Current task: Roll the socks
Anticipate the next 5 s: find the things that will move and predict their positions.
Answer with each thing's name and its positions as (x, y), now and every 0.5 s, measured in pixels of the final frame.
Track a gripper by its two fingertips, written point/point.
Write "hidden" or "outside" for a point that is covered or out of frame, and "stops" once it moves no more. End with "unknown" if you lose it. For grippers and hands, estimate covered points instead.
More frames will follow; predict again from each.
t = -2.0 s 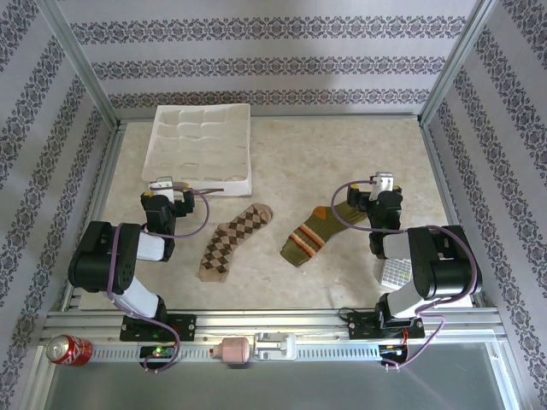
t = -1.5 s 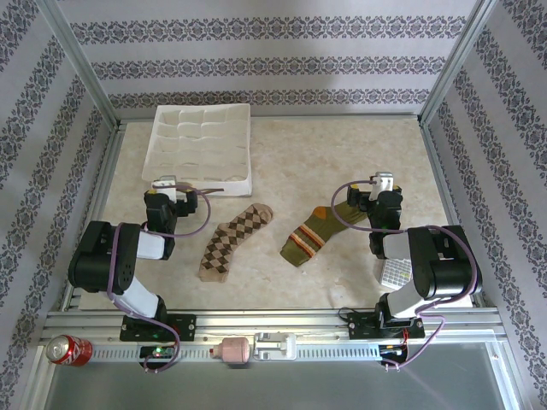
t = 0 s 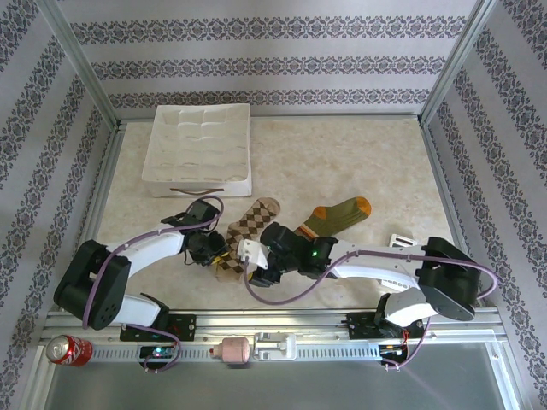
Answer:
brown argyle sock: (244, 236) (245, 237) (245, 237) (249, 232) (252, 229) stops
robot's left gripper: (220, 258)/(225, 254) (211, 252)/(221, 244) (202, 260)/(210, 252) (203, 264)/(211, 256) (212, 264)/(218, 256) (221, 255)/(226, 248) (221, 254)/(228, 245) (229, 246)/(229, 246) (224, 251)/(224, 251) (222, 256)/(222, 256) (215, 257)/(223, 248)
robot's right gripper: (248, 276)/(252, 259) (246, 292)/(243, 276) (238, 275)/(238, 275) (235, 265)/(235, 265) (236, 258)/(237, 258) (239, 252)/(239, 252) (239, 251)/(239, 250) (239, 251)/(240, 251) (247, 270)/(252, 252) (233, 267)/(233, 252) (230, 258)/(230, 257)

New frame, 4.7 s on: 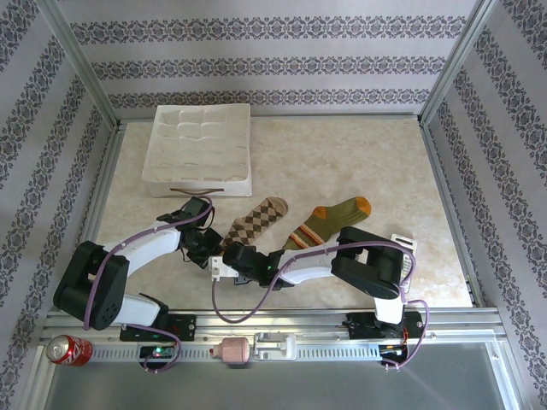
robot's left gripper: (222, 256)/(222, 256) (208, 252)/(217, 237) (217, 252)/(224, 239) (229, 254)/(236, 244) (233, 253)/(233, 253) (227, 260)/(227, 260) (227, 261)/(227, 260) (218, 263)/(225, 251) (220, 257)/(227, 245) (230, 250)/(235, 241) (234, 248)/(235, 248)
robot's right gripper: (232, 263)/(232, 255) (235, 256)/(235, 256) (240, 254)/(240, 254) (241, 253)/(241, 253) (246, 255)/(249, 252) (243, 275)/(245, 259) (237, 267)/(238, 260) (235, 262)/(236, 262) (240, 253)/(241, 253) (243, 251)/(244, 251) (248, 252)/(251, 249)

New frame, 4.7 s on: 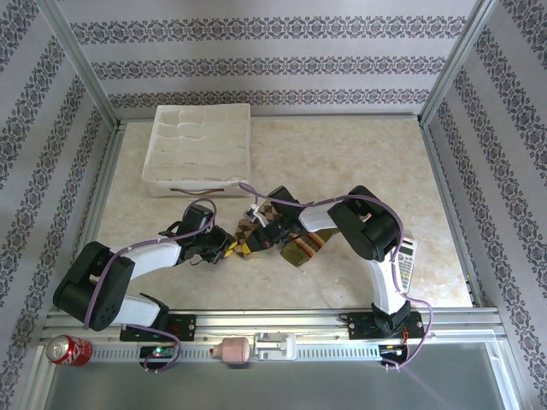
brown argyle sock: (259, 228) (260, 232) (261, 232) (262, 232) (262, 231) (262, 232) (263, 233) (266, 234) (264, 236) (258, 243) (257, 243)
robot's left gripper: (233, 247)/(235, 245) (232, 252)/(233, 252) (233, 254)/(233, 254) (229, 254)/(233, 249) (217, 257)/(229, 241) (229, 250)/(236, 237) (235, 249)/(243, 235) (239, 255)/(248, 242) (240, 258)/(240, 258) (233, 270)/(233, 269) (232, 271)/(233, 270)
robot's right gripper: (244, 250)/(245, 250) (252, 259)/(257, 249) (242, 271)/(243, 257) (242, 256)/(242, 255) (246, 256)/(246, 255) (250, 255)/(250, 255) (254, 255)/(254, 255) (256, 257)/(256, 256) (254, 259)/(254, 258) (251, 285)/(253, 268) (245, 272)/(246, 266)

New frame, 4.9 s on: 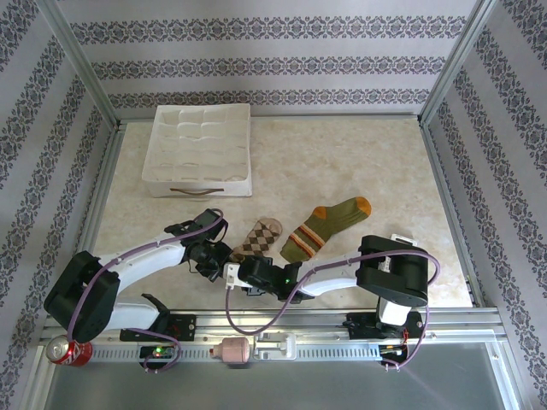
robot's left gripper: (232, 271)/(233, 270) (224, 271)/(236, 255) (236, 261)/(245, 248) (242, 262)/(243, 261) (242, 267)/(242, 267) (242, 268)/(243, 268) (229, 269)/(242, 253) (239, 262)/(249, 249) (246, 263)/(249, 259) (244, 269)/(244, 269) (242, 270)/(243, 270)
robot's right gripper: (244, 275)/(246, 262) (252, 269)/(252, 269) (253, 268)/(253, 267) (255, 268)/(255, 268) (255, 280)/(260, 262) (250, 275)/(251, 264) (254, 267)/(254, 267) (253, 266)/(254, 265) (253, 266)/(254, 266) (259, 277)/(263, 262) (250, 280)/(251, 267)

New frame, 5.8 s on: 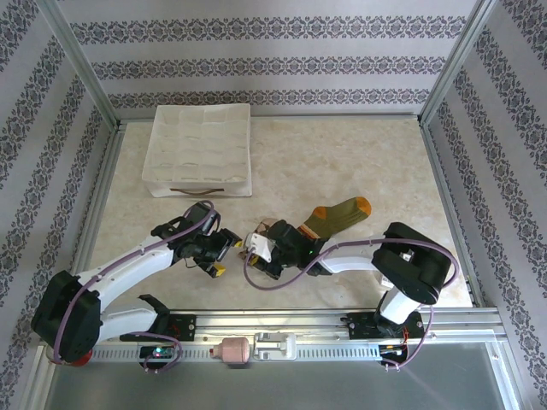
robot's left gripper: (225, 267)/(238, 247) (239, 261)/(249, 247) (252, 255)/(254, 253) (251, 261)/(252, 261) (251, 262)/(251, 261) (234, 264)/(249, 248) (239, 257)/(251, 244) (248, 257)/(258, 245) (256, 252)/(256, 252) (252, 262)/(253, 260) (251, 263)/(253, 261)
robot's right gripper: (254, 262)/(254, 261) (255, 258)/(255, 258) (258, 258)/(259, 258) (259, 264)/(265, 249) (254, 272)/(257, 259) (257, 261)/(257, 261) (260, 258)/(260, 258) (262, 254)/(262, 254) (262, 255)/(263, 253) (273, 260)/(284, 243) (253, 270)/(259, 253)

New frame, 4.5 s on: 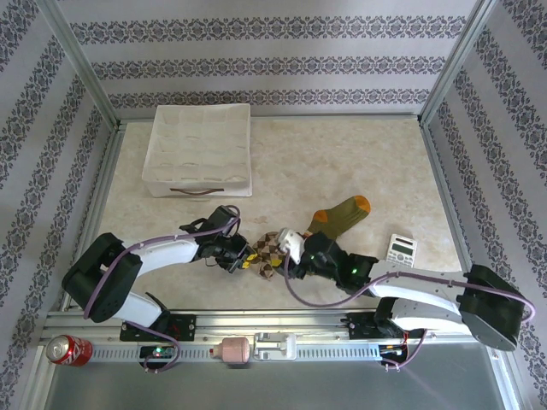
brown argyle sock: (270, 253) (271, 251) (268, 244) (265, 243) (268, 244) (267, 245) (264, 245) (260, 244) (260, 243) (263, 244) (264, 250)
robot's left gripper: (252, 262)/(253, 260) (251, 263)/(253, 261) (239, 264)/(253, 247) (244, 256)/(257, 239) (253, 251)/(257, 245) (250, 255)/(252, 253) (249, 258)/(250, 256) (234, 260)/(249, 240) (243, 250)/(254, 234) (252, 251)/(258, 243) (254, 254)/(257, 251)
robot's right gripper: (274, 260)/(284, 243) (253, 270)/(260, 252) (259, 256)/(260, 256) (261, 250)/(261, 250) (261, 249)/(261, 249) (259, 258)/(267, 241) (253, 267)/(257, 251) (258, 254)/(258, 253) (258, 250)/(259, 249) (259, 249)/(260, 249) (264, 258)/(271, 246)

